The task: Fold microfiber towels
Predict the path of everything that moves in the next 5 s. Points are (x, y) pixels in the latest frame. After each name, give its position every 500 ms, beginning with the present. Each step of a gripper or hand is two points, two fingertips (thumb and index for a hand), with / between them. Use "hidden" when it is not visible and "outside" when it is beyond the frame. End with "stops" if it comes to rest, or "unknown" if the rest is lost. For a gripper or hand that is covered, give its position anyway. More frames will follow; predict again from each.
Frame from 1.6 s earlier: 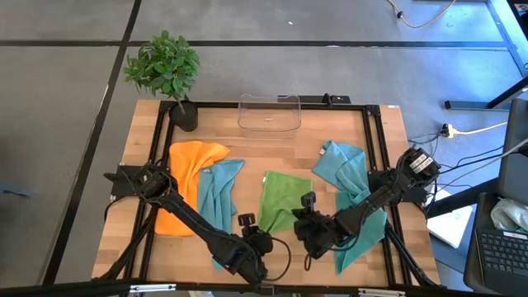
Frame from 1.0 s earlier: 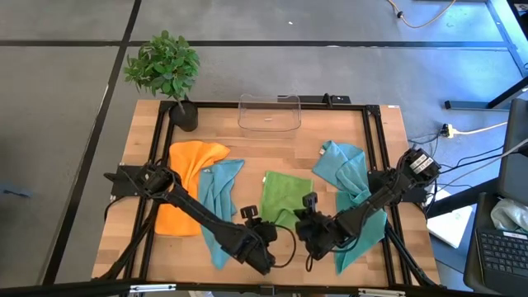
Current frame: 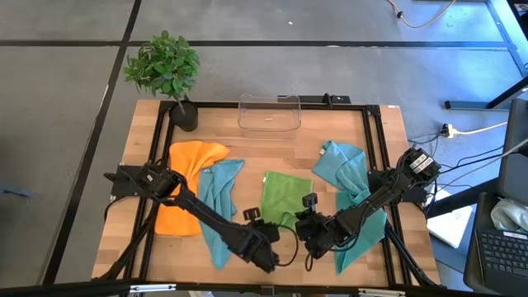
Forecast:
green microfiber towel: (285, 203) (285, 203) (286, 203) (286, 202) (287, 201) (288, 200) (287, 207) (285, 215) (285, 215) (285, 210) (285, 206)
robot's left gripper: (266, 228)/(268, 234) (269, 228)/(271, 235) (269, 225)/(273, 236) (269, 224)/(273, 236) (265, 223)/(269, 234) (264, 224)/(265, 226) (262, 237)/(262, 237) (272, 249)/(272, 249) (267, 217)/(267, 217) (262, 202)/(262, 203) (260, 193)/(261, 197)
robot's right gripper: (296, 214)/(296, 214) (296, 214)/(296, 214) (297, 214)/(297, 214) (297, 215)/(297, 214) (299, 215)/(299, 214) (301, 217)/(301, 217) (306, 231)/(306, 230) (312, 237)/(312, 236) (311, 208)/(311, 207) (305, 199)/(305, 199) (307, 194)/(308, 191)

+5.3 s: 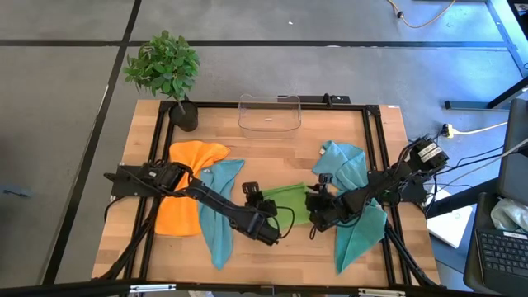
green microfiber towel: (285, 206) (285, 206) (285, 206) (285, 206) (285, 206) (285, 206) (285, 206) (285, 208) (280, 199) (276, 176) (273, 151)
robot's left gripper: (261, 192)/(262, 197) (266, 200)/(267, 204) (269, 226)/(270, 231) (268, 232)/(269, 238) (267, 233)/(268, 238) (267, 235)/(268, 240) (267, 235)/(268, 241) (267, 235)/(268, 241) (265, 239)/(266, 245) (260, 249)/(261, 254) (259, 249)/(261, 255)
robot's right gripper: (306, 192)/(308, 186) (307, 192)/(309, 184) (308, 227)/(306, 215) (301, 230)/(297, 218) (296, 227)/(292, 216) (295, 226)/(293, 215) (293, 222)/(291, 214) (292, 223)/(291, 218) (286, 211)/(286, 211) (275, 184)/(275, 184) (268, 145)/(268, 145)

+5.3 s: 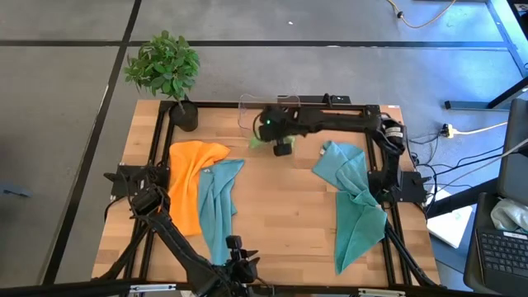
green microfiber towel: (271, 135) (270, 128) (269, 122) (271, 119) (274, 116) (277, 115) (278, 116) (278, 116) (278, 118) stops
human hand: outside outside (299, 282)/(298, 269) (298, 263)/(295, 250) (301, 256)/(299, 241) (303, 257)/(303, 242) (302, 266)/(302, 252) (309, 267)/(309, 252) (304, 263)/(303, 249) (299, 264)/(297, 251) outside
robot's left gripper: (258, 251)/(259, 257) (258, 251)/(260, 257) (260, 247)/(261, 253) (266, 233)/(268, 238) (268, 226)/(270, 232) (268, 226)/(270, 231) (267, 230)/(269, 236) (269, 226)/(270, 231) (272, 215)/(273, 220) (271, 208)/(272, 213) (268, 202)/(269, 207)
robot's right gripper: (270, 131)/(270, 131) (267, 114)/(267, 114) (272, 107)/(272, 106) (274, 108)/(274, 107) (277, 106)/(277, 101) (278, 107)/(279, 96) (276, 107)/(276, 97) (282, 109)/(282, 100) (278, 111)/(278, 102) (275, 118)/(275, 109) (275, 110)/(275, 101)

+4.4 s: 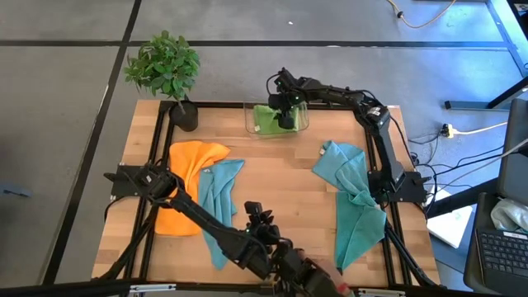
robot's left gripper: (272, 210)/(273, 215) (268, 202)/(269, 207) (258, 200)/(259, 205) (248, 194)/(249, 197) (244, 177)/(244, 177) (231, 172)/(232, 173) (214, 164)/(218, 166) (208, 173)/(211, 174) (210, 179)/(214, 181) (195, 178)/(198, 180) (214, 182)/(218, 185)
robot's right gripper: (275, 119)/(274, 111) (275, 111)/(275, 101) (281, 121)/(281, 112) (270, 123)/(270, 115) (284, 148)/(286, 141) (300, 191)/(299, 183) (307, 209)/(305, 200) (307, 209)/(305, 201) (311, 214)/(309, 205) stops

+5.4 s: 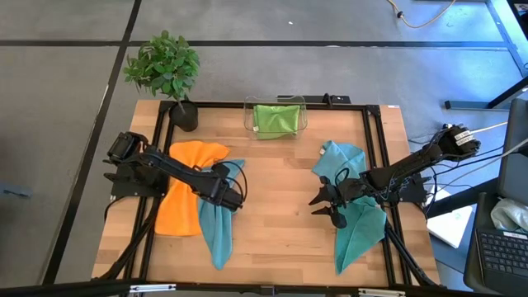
blue microfiber towel: (217, 207) (217, 207) (217, 207) (217, 207) (217, 207) (217, 207) (217, 207) (217, 207) (217, 207) (223, 209) (245, 218)
robot's left gripper: (213, 180)/(216, 182) (215, 172)/(218, 175) (217, 174)/(219, 177) (213, 182)/(212, 186) (212, 178)/(212, 182) (213, 176)/(212, 180) (211, 179)/(210, 182) (212, 176)/(211, 180) (212, 182)/(212, 182) (233, 190)/(233, 190) (273, 207)/(273, 207)
robot's right gripper: (312, 214)/(309, 205) (312, 214)/(309, 205) (312, 214)/(310, 205) (314, 218)/(311, 209) (316, 221)/(312, 212) (317, 222)/(313, 213) (318, 222)/(314, 213) (318, 222)/(314, 213) (318, 222)/(314, 213) stops

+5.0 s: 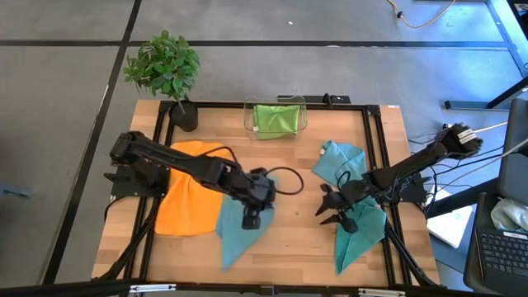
blue microfiber towel: (245, 218) (257, 223) (262, 225) (263, 226) (265, 226) (266, 226) (266, 226) (271, 220) (271, 220) (271, 220) (266, 216)
robot's left gripper: (273, 207)/(273, 207) (305, 230)/(305, 230) (306, 238)/(305, 240) (289, 244)/(289, 246) (288, 228)/(289, 230) (287, 239)/(287, 239) (287, 239)/(287, 240) (284, 242)/(284, 242) (276, 241)/(276, 241) (275, 237)/(275, 237) (267, 245)/(267, 246)
robot's right gripper: (321, 225)/(316, 217) (326, 223)/(322, 215) (317, 204)/(316, 195) (309, 203)/(308, 194) (303, 209)/(303, 201) (300, 212)/(299, 203) (298, 212)/(297, 203) (300, 196)/(301, 188) (301, 196)/(302, 188) (305, 223)/(303, 215) (304, 215)/(303, 207)

